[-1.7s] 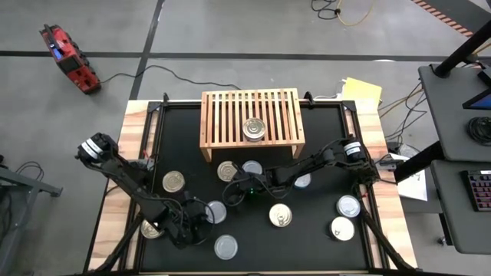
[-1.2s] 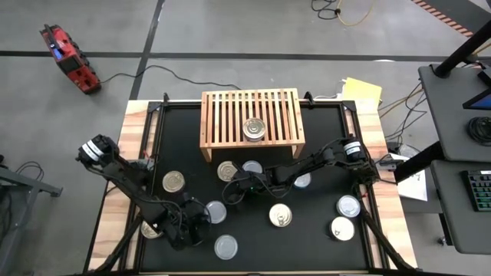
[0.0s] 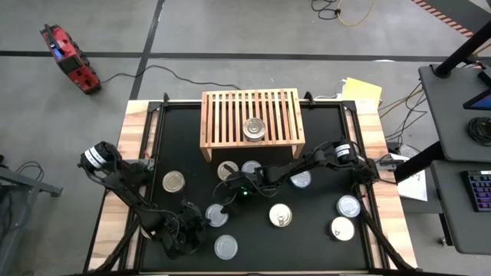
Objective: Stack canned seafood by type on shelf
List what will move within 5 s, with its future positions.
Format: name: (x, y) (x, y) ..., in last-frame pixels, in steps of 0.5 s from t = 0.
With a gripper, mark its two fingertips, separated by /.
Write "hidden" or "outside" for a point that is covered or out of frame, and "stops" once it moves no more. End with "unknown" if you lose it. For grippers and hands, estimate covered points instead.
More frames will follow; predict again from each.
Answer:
silver seafood can: (216, 215) (216, 215) (216, 214) (214, 210) (215, 208) (216, 208) (216, 209) (226, 187) (241, 147) (258, 104) (269, 95)
left gripper: (204, 211)/(210, 222) (204, 212)/(211, 222) (203, 212)/(211, 223) (203, 211)/(211, 221) (204, 210)/(212, 220) (205, 210)/(213, 221) (204, 211)/(213, 223) (197, 205)/(208, 222) (192, 199)/(206, 218) (211, 191)/(199, 220) (222, 172)/(199, 206)
right gripper: (218, 197)/(222, 212) (216, 200)/(223, 214) (214, 201)/(223, 215) (212, 200)/(222, 215) (211, 199)/(222, 215) (212, 199)/(223, 215) (212, 200)/(223, 215) (223, 177)/(231, 195) (243, 135)/(245, 152) (263, 93)/(261, 106) (276, 86)/(272, 97)

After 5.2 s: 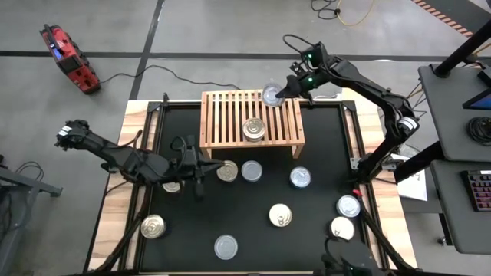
silver seafood can: (273, 95) (275, 95) (277, 95) stops
left gripper: (225, 163)/(199, 199) (225, 156)/(203, 193) (225, 149)/(206, 187) (226, 146)/(207, 184) (226, 146)/(207, 184) (226, 145)/(208, 183) (226, 145)/(208, 182) (226, 144)/(208, 182) (229, 150)/(211, 186) (235, 162)/(218, 193) (237, 170)/(224, 196)
right gripper: (280, 86)/(275, 97) (281, 86)/(276, 97) (281, 86)/(277, 97) (285, 87)/(280, 101) (289, 89)/(284, 107) (296, 88)/(294, 111) (300, 89)/(300, 115) (300, 93)/(301, 118) (298, 109)/(305, 132) (291, 141)/(306, 161) (282, 162)/(293, 182)

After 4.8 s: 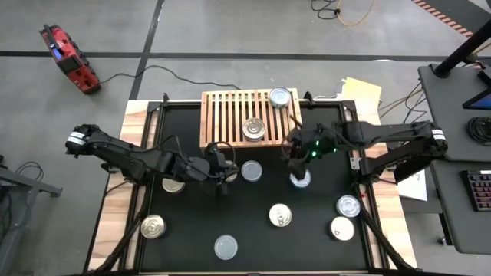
silver seafood can: (252, 171) (252, 171) (252, 171) (252, 172) (252, 176) (252, 187) (252, 194) stops
left gripper: (238, 169)/(224, 195) (236, 172)/(224, 197) (234, 174)/(223, 199) (231, 178)/(221, 203) (229, 180)/(219, 205) (227, 183)/(218, 207) (226, 186)/(217, 210) (228, 187)/(219, 209) (233, 187)/(222, 207) (240, 191)/(230, 214) (243, 194)/(234, 220)
right gripper: (286, 159)/(299, 179) (276, 166)/(285, 187) (263, 169)/(267, 189) (252, 166)/(252, 186) (252, 168)/(252, 188) (253, 178)/(257, 197) (264, 181)/(269, 198) (275, 178)/(279, 195) (268, 180)/(271, 197) (255, 183)/(261, 199) (253, 183)/(261, 199)

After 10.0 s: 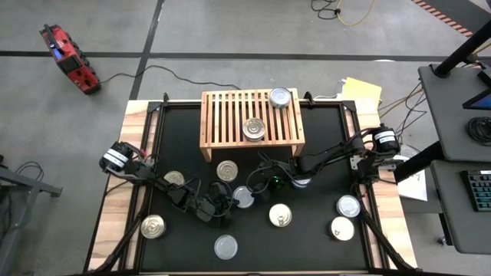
left gripper: (239, 202)/(228, 223) (241, 202)/(229, 223) (242, 203)/(230, 222) (242, 203)/(230, 222) (242, 202)/(229, 222) (242, 201)/(229, 222) (241, 201)/(228, 222) (240, 204)/(226, 224) (240, 202)/(225, 224) (239, 200)/(222, 222) (235, 202)/(217, 227)

